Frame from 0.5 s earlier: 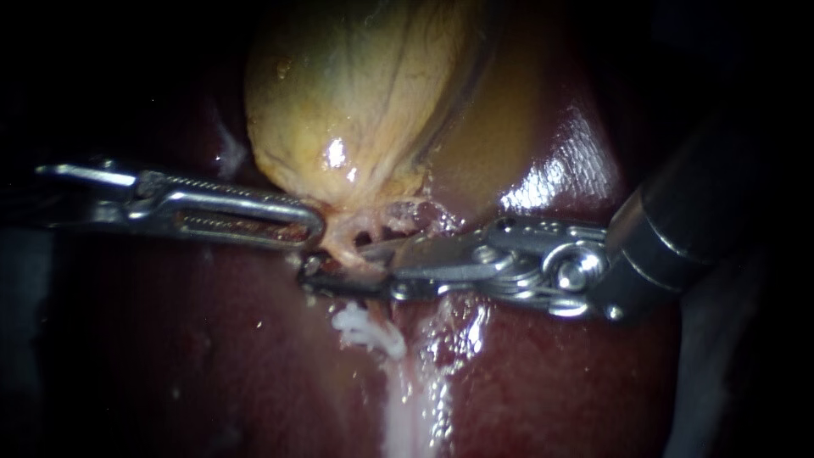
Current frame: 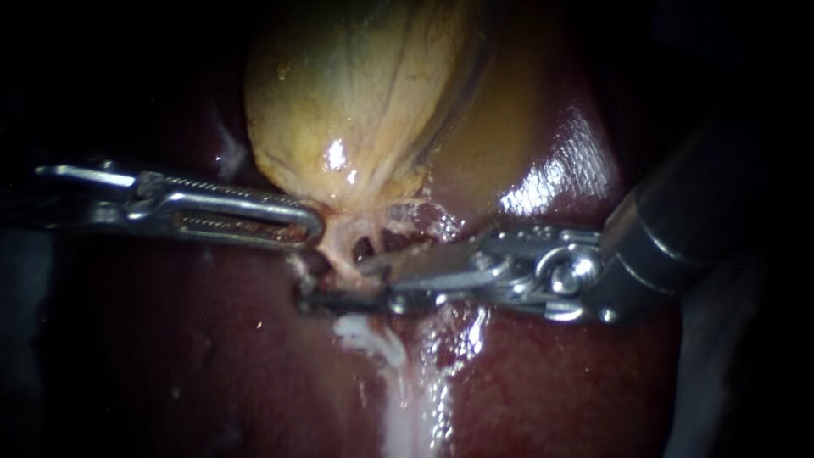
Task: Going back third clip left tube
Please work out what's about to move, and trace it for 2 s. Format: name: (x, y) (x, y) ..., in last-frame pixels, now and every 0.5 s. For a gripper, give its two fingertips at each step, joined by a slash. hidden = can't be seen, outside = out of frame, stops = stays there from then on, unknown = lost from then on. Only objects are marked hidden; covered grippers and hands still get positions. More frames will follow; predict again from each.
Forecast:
white surgical clip: hidden (334, 289) (332, 287) (339, 287) (355, 289)
left gripper: (320, 221)/(317, 240) (313, 218)/(309, 239) (309, 215)/(305, 236) (318, 216)/(314, 236) (341, 220)/(336, 239)
right gripper: (356, 265)/(296, 303) (351, 261)/(326, 325) (429, 240)/(423, 318) (490, 224)/(495, 310) (493, 225)/(502, 312)

